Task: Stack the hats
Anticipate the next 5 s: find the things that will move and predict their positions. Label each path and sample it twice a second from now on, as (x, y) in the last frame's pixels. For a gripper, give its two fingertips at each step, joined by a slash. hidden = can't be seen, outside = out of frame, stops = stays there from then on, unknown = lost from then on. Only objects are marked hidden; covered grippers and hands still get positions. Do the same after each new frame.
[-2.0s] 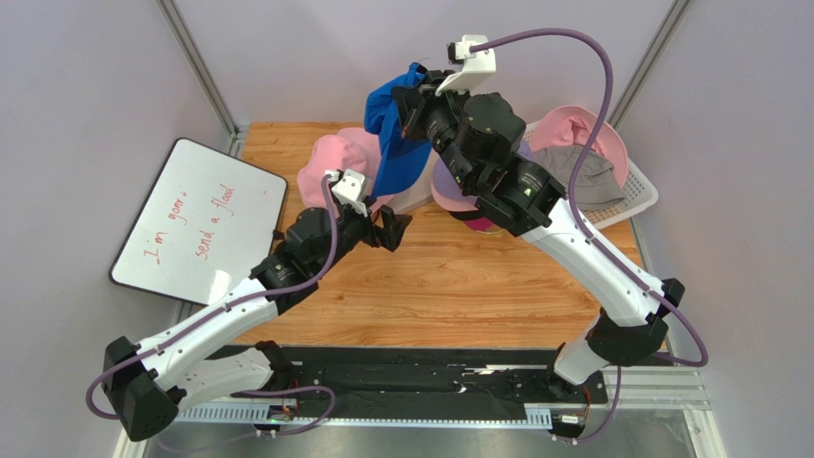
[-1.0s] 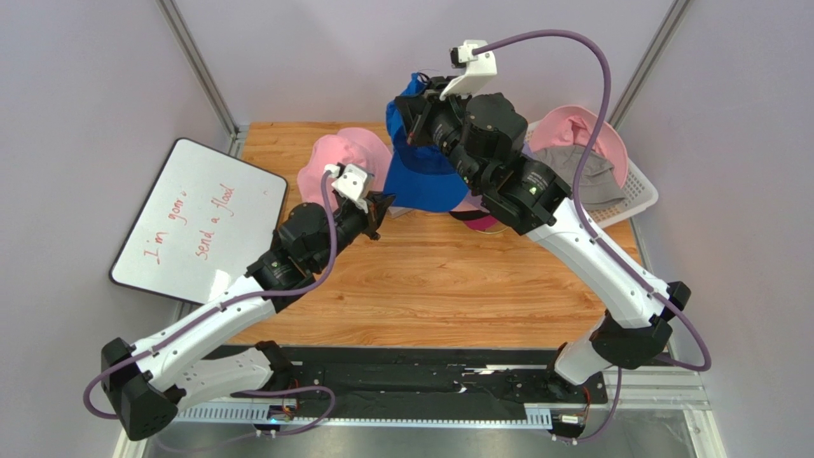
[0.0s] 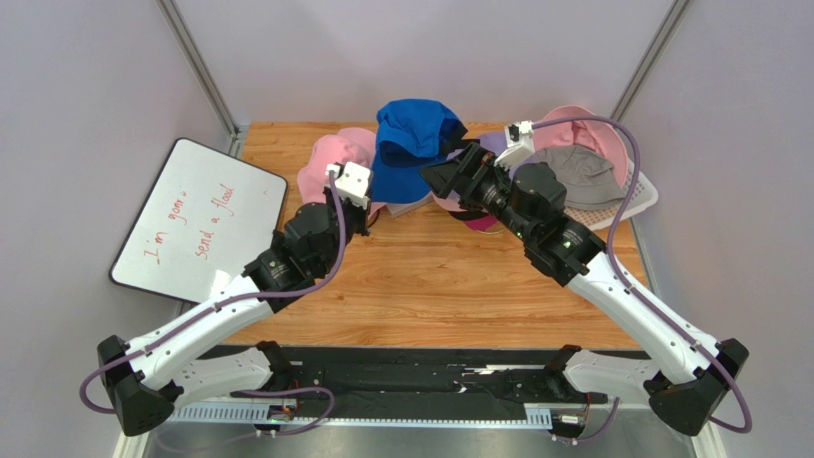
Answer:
blue cap: (416, 149) (423, 149) (422, 156) (427, 164) (441, 157) (442, 123) (455, 121) (463, 140) (476, 156) (486, 173) (486, 174)
robot's left gripper: (371, 189)/(371, 189) (380, 191)/(380, 191) (377, 203)/(377, 203) (385, 213)/(385, 213) (390, 207)/(390, 207) (399, 178)/(399, 178) (414, 165)/(414, 165) (414, 171)/(428, 181) (417, 181)/(444, 207) (435, 211)/(456, 241) (443, 160)/(463, 175)
robot's right gripper: (419, 169)/(444, 177) (419, 151)/(437, 164) (434, 136)/(448, 150) (455, 122)/(464, 134) (474, 117)/(474, 117) (481, 94)/(481, 94) (490, 105)/(490, 105) (500, 135)/(500, 135) (521, 138)/(521, 138) (532, 140)/(532, 140) (531, 140)/(531, 140)

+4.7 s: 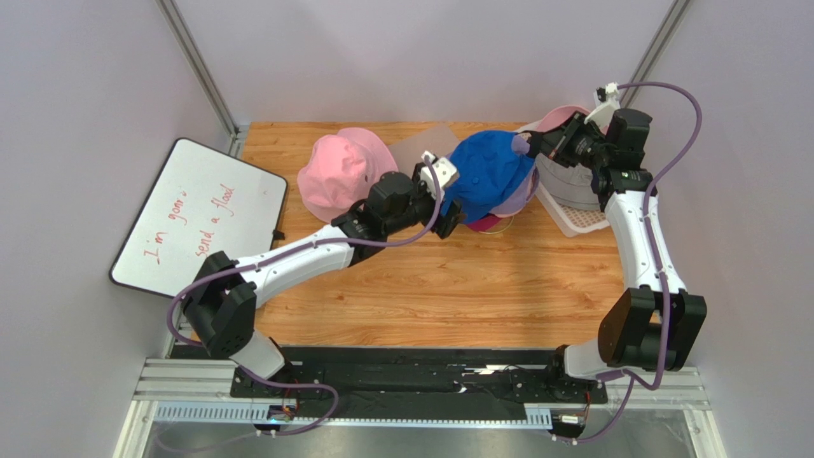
robot's left gripper: (443, 190)/(466, 213) (452, 157)/(469, 168) (457, 160)/(471, 169) (467, 165)/(467, 165) (465, 129)/(465, 129) (465, 144)/(465, 144) (466, 139)/(472, 142) (473, 130)/(495, 143) (484, 128)/(505, 143) stops
robot's right gripper: (531, 140)/(531, 140) (530, 140)/(530, 140) (530, 140)/(530, 140) (530, 141)/(530, 141) (539, 150)/(539, 150) (539, 173)/(539, 173) (542, 175)/(542, 175) (542, 173)/(542, 173) (538, 182)/(538, 182) (524, 197)/(524, 197) (501, 212)/(501, 212)

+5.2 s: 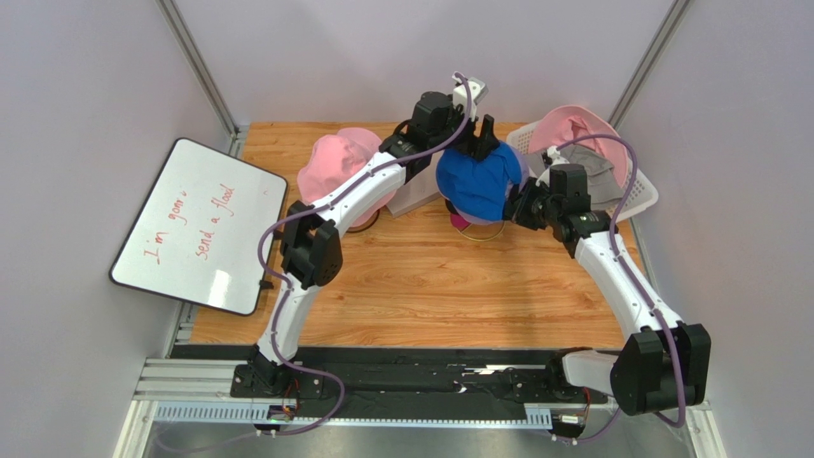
robot's left gripper: (478, 129)/(501, 144) (465, 118)/(492, 141) (475, 152)/(496, 173) (476, 151)/(495, 170) (477, 152)/(494, 171) (477, 152)/(494, 172) (477, 152)/(494, 172) (478, 159)/(493, 180) (474, 159)/(494, 183) (444, 137)/(473, 159) (455, 135)/(483, 158)
robot's right gripper: (503, 213)/(503, 213) (509, 208)/(509, 208) (508, 210)/(509, 211) (533, 182)/(547, 188) (515, 150)/(523, 155) (507, 150)/(513, 155) (510, 154)/(510, 154) (525, 159)/(525, 159) (524, 164)/(524, 164) (525, 168)/(525, 168) (535, 180)/(535, 180)

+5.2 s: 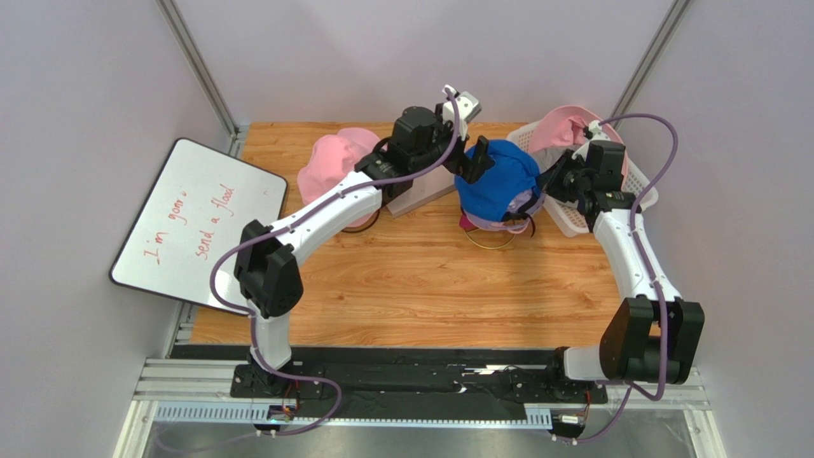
robot's left gripper: (469, 140)/(496, 162) (501, 155)/(525, 179) (503, 157)/(526, 182) (497, 165)/(520, 190) (497, 165)/(520, 190) (496, 166)/(518, 191) (495, 156)/(518, 184) (500, 151)/(523, 179) (504, 147)/(528, 175) (507, 149)/(529, 177) (507, 154)/(529, 181)
robot's right gripper: (538, 182)/(538, 182) (542, 187)/(542, 187) (544, 192)/(561, 202) (538, 226)/(554, 234) (510, 220)/(525, 227) (519, 227)/(524, 230) (521, 232)/(523, 233) (518, 236)/(518, 236) (518, 244)/(518, 244) (513, 253)/(513, 253) (511, 251)/(529, 259)

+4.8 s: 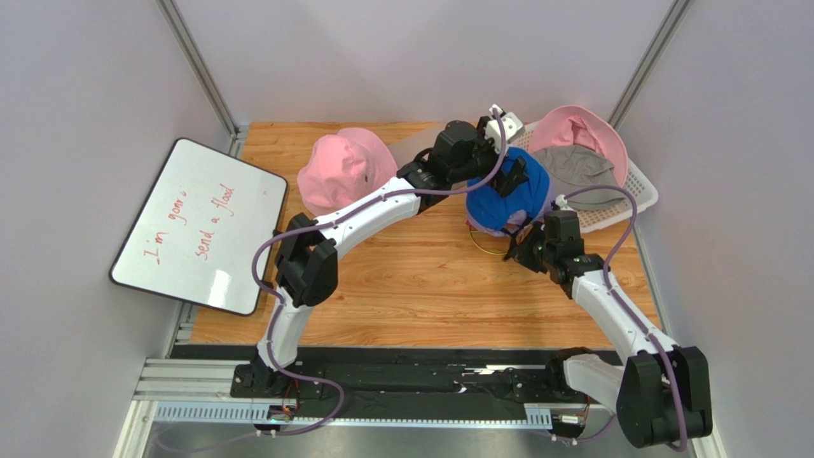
robot's left gripper: (507, 150)/(530, 178) (504, 156)/(526, 183) (500, 163)/(520, 191) (499, 163)/(519, 192) (499, 164)/(519, 192) (495, 167)/(515, 196) (487, 174)/(507, 202) (478, 183)/(500, 210) (464, 201)/(487, 226) (458, 183)/(483, 209) (469, 157)/(495, 181)
robot's right gripper: (512, 254)/(513, 254) (542, 219)/(560, 228) (547, 189)/(557, 195) (543, 174)/(553, 182) (538, 177)/(543, 182) (549, 186)/(549, 186) (554, 194)/(554, 194) (553, 208)/(553, 208) (551, 215)/(557, 221) (550, 215)/(575, 234) (537, 198)/(563, 213)

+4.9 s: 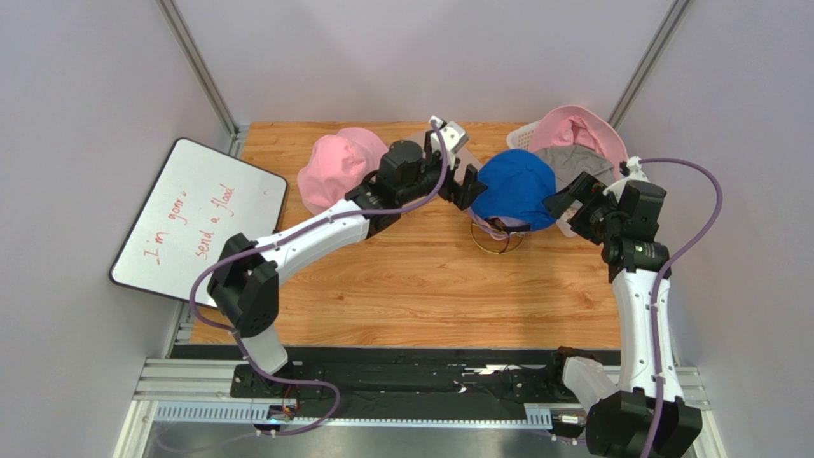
blue cap: (514, 187) (511, 187) (509, 186) (510, 186) (512, 186) (512, 185) (507, 195) (499, 214) (496, 223) stops
lavender cap: (511, 196) (510, 196) (509, 195) (509, 195) (510, 195) (508, 195) (505, 204) (500, 220) (497, 227) stops
magenta cap: hidden hidden hidden hidden hidden hidden (495, 218) (493, 243) (490, 253) stops
robot's left gripper: (462, 163)/(488, 187) (485, 175)/(506, 197) (479, 179)/(500, 200) (460, 191)/(483, 211) (475, 165)/(496, 190) (491, 174)/(507, 199) (492, 196)/(506, 223) (505, 232)/(516, 262) (469, 226)/(488, 257) (435, 183)/(463, 206) (447, 153)/(476, 173)
robot's right gripper: (543, 201)/(569, 218) (506, 190)/(533, 201) (505, 196)/(533, 207) (524, 187)/(557, 198) (546, 170)/(575, 190) (524, 156)/(546, 177) (485, 148)/(508, 163) (441, 169)/(462, 176) (442, 169)/(465, 174) (510, 149)/(540, 163) (559, 206)/(590, 229)

